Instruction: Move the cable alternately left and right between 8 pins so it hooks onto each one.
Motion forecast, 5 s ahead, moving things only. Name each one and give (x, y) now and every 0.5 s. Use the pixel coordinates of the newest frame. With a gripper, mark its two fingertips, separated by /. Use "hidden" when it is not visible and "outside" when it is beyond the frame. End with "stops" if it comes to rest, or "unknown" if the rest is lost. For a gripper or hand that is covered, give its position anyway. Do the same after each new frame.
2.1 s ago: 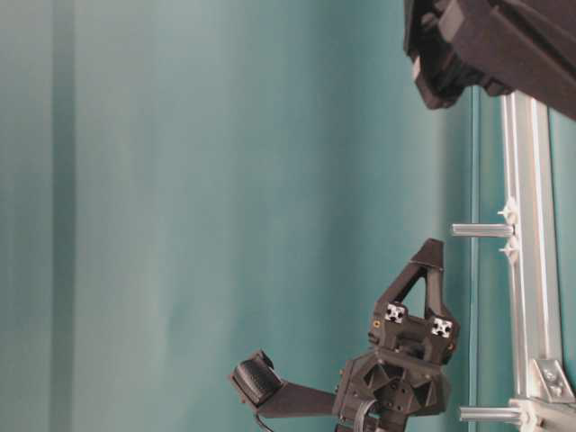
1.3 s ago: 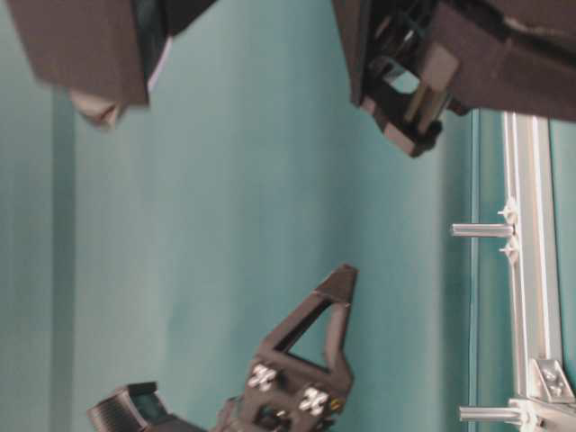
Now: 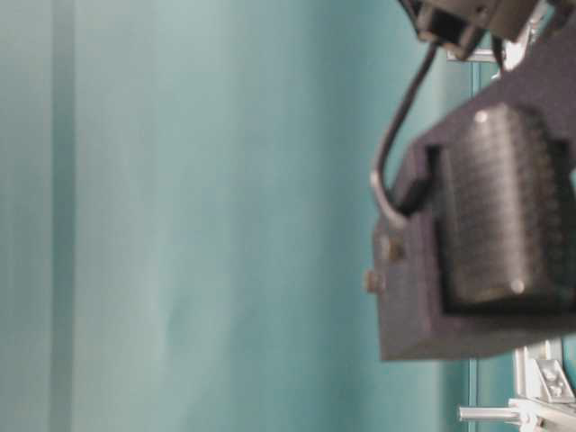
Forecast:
white cable: hidden hidden hidden hidden (563, 88) (570, 194) (569, 280) hidden hidden hidden hidden
right gripper: outside outside outside outside (574, 68)/(574, 61) (574, 180)/(573, 169) (574, 261)/(574, 252) outside outside outside outside

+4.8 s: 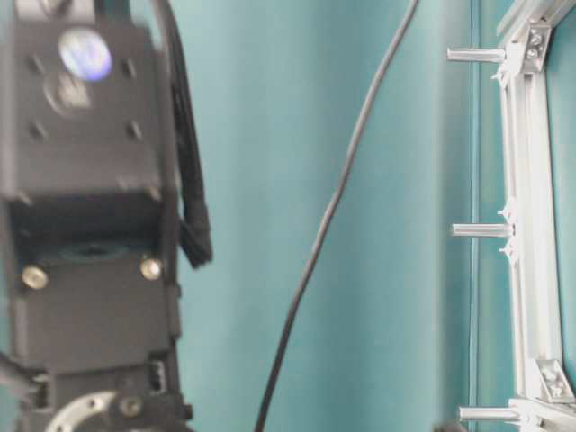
white cable: hidden hidden hidden (564, 340) (545, 375) (537, 419) (512, 420) (488, 420) (469, 417) (474, 395) (479, 372)
right gripper: outside outside outside (566, 358)/(558, 336) (530, 391)/(520, 374) (512, 430)/(509, 421) (487, 429)/(483, 419) (463, 428)/(457, 417) (445, 419)/(437, 407) (454, 381)/(446, 368) (463, 342)/(455, 329)

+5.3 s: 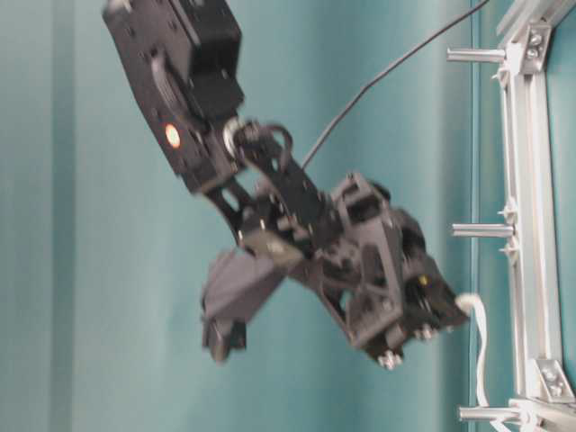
white cable: (481, 358) (491, 306) (505, 253) (493, 233) (472, 234) (480, 232) (499, 226) (500, 220) stops
right gripper: (468, 319)/(460, 305) (467, 214)/(461, 201) (465, 108)/(459, 95) (440, 60)/(435, 51) (419, 52)/(415, 47) (439, 43)/(435, 38) (461, 33)/(457, 26) (475, 26)/(472, 19) (504, 19)/(501, 15) (520, 27)/(513, 20) (531, 33)/(520, 24)

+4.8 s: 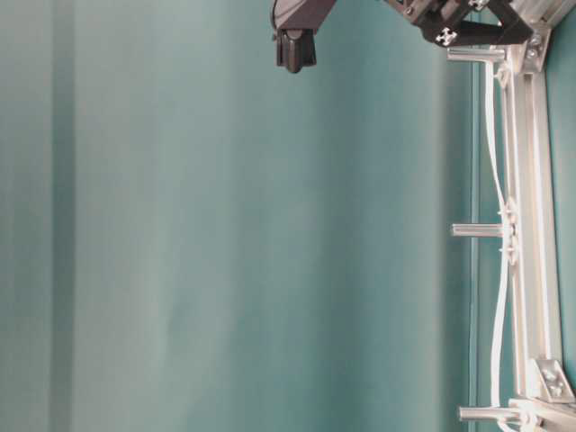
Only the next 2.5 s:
right gripper: (531, 34)/(520, 25) (496, 36)/(487, 18) (439, 42)/(433, 10) outside outside outside

